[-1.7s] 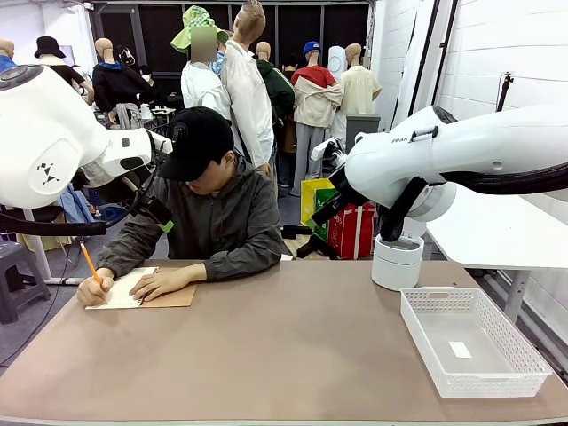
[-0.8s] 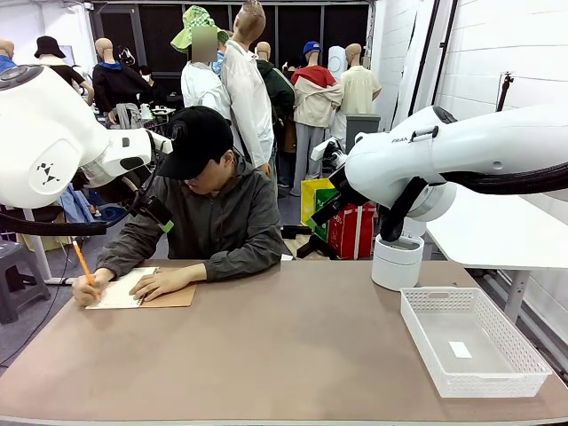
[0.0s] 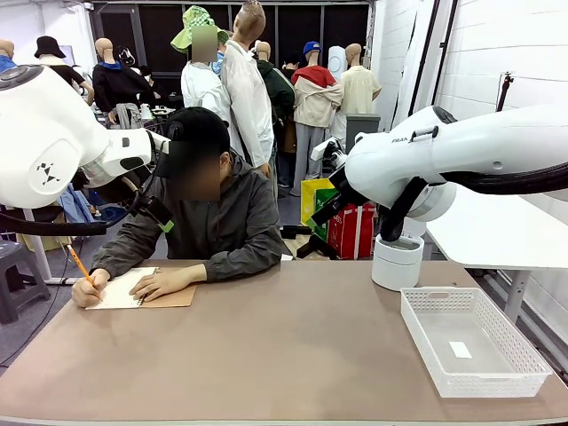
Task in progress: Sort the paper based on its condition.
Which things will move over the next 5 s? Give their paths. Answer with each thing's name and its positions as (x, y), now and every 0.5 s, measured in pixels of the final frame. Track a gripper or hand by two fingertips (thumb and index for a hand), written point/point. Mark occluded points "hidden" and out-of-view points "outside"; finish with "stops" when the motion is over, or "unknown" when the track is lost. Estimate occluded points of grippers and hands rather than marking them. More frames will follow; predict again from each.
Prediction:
orange pencil: (85, 272) (86, 272) (86, 272) (85, 272) (84, 271) (81, 271) (80, 273) (81, 273) (80, 273) (74, 274) (105, 272)
hand on the left: (98, 289)/(98, 297) (99, 289)/(99, 298) (99, 289)/(100, 298) (99, 290)/(99, 299) (96, 291)/(95, 300) (93, 291)/(92, 300) (92, 292)/(91, 300) (92, 291)/(90, 300) (91, 291)/(89, 300) (75, 292)/(69, 298) (91, 277)/(86, 284)
hand on the right: (144, 277)/(130, 293) (144, 277)/(130, 293) (144, 277)/(130, 293) (144, 277)/(130, 293) (144, 277)/(130, 293) (144, 277)/(130, 293) (144, 277)/(130, 293) (144, 277)/(130, 293) (144, 277)/(130, 293) (144, 277)/(130, 293) (153, 265)/(135, 289)

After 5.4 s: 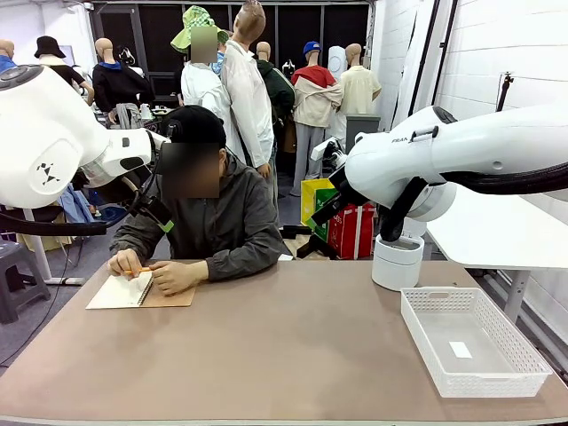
orange pencil: (146, 270) (218, 292) stops
white sheet of paper: (122, 288) (122, 288) (122, 287) (121, 287) (122, 284) (135, 270) (156, 250) (168, 238) (167, 246) (168, 253) (171, 237)
hand on the left: (130, 271)/(137, 275) (133, 296)/(127, 304) (132, 294)/(126, 304) (131, 293)/(124, 304) (134, 288)/(129, 300) (158, 272)/(151, 280) (177, 241)/(177, 249) (174, 226)/(175, 233) (150, 241)/(147, 247) (148, 249)/(145, 255) (152, 229)/(146, 234)
hand on the right: (149, 267)/(153, 274) (216, 280)/(216, 289) (193, 282)/(189, 293) (170, 285)/(162, 297) (156, 286)/(146, 299) (156, 286)/(146, 299) (156, 286)/(146, 299) (158, 284)/(149, 297) (160, 282)/(152, 293) (170, 267)/(162, 280) (192, 232)/(182, 246)

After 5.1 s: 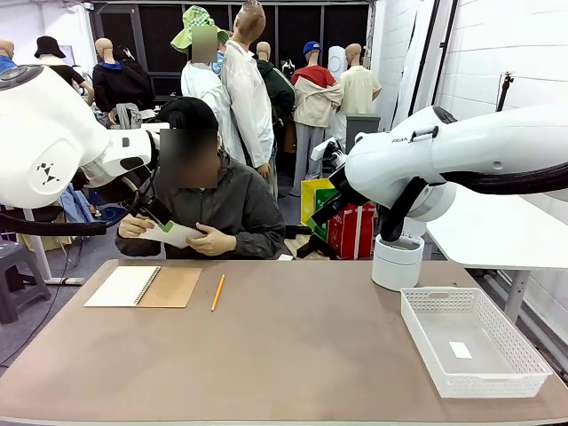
white sheet of paper: (171, 233) (175, 230) (207, 236) (259, 255) (278, 261) (286, 262) (290, 263) (292, 262) (294, 261) stops
hand on the left: (153, 225)/(146, 230) (149, 222)/(145, 227) (149, 240)/(148, 249) (199, 250)/(193, 257) (209, 252)/(202, 258) stops
hand on the right: (196, 225)/(186, 240) (201, 233)/(189, 243) (237, 237)/(222, 248) (273, 248)/(263, 254) (286, 253)/(276, 257) (290, 254)/(281, 257) stops
robot's right gripper: (329, 207)/(309, 224) (329, 207)/(309, 224) (329, 207)/(309, 224) (329, 207)/(309, 224) (332, 212)/(311, 225) (356, 245)/(330, 244) (359, 249)/(332, 248) (360, 260)/(332, 249) (353, 266)/(328, 240) (347, 268)/(325, 238) (342, 277)/(323, 245)

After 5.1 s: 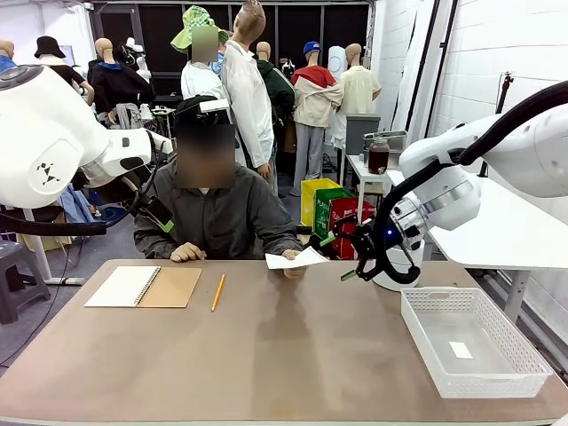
white sheet of paper: (296, 259) (297, 259) (297, 260) (297, 260) (298, 260) (297, 260) (310, 262) (366, 263) (411, 269) (448, 292) (447, 300)
hand on the right: (294, 252)/(284, 256) (294, 252)/(284, 256) (294, 252)/(284, 256) (294, 252)/(284, 256) (294, 252)/(284, 256) (294, 253)/(284, 257) (286, 252)/(276, 256) (250, 241)/(246, 248) (215, 223)/(210, 228) outside outside
robot's right gripper: (340, 279)/(321, 247) (332, 280)/(319, 244) (329, 279)/(320, 250) (325, 269)/(320, 251) (319, 264)/(318, 258) (316, 260)/(316, 260) (331, 255)/(331, 255) (379, 251)/(379, 250) (426, 262)/(425, 262) (459, 282)/(459, 282) (454, 289)/(453, 289)

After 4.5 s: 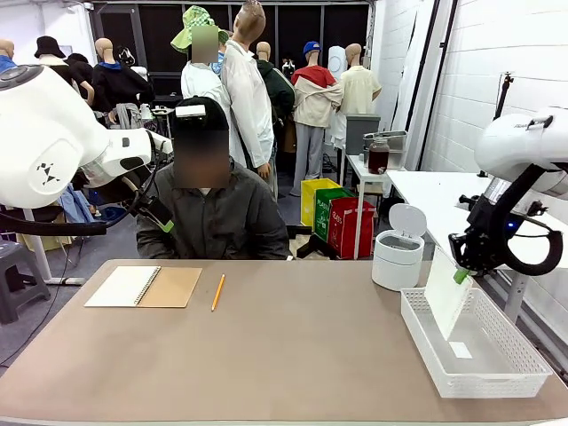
white sheet of paper: (448, 292) (447, 300) (439, 314) (444, 327) (469, 338) (465, 343) (455, 349) (464, 347) stops
robot's right gripper: (459, 282)/(459, 282) (454, 289)/(453, 289) (439, 301)/(439, 301) (451, 326)/(450, 326) (461, 322)/(461, 322) (454, 328)/(453, 328) (439, 338)/(438, 338) (458, 336)/(437, 334) (463, 320)/(425, 311) stops

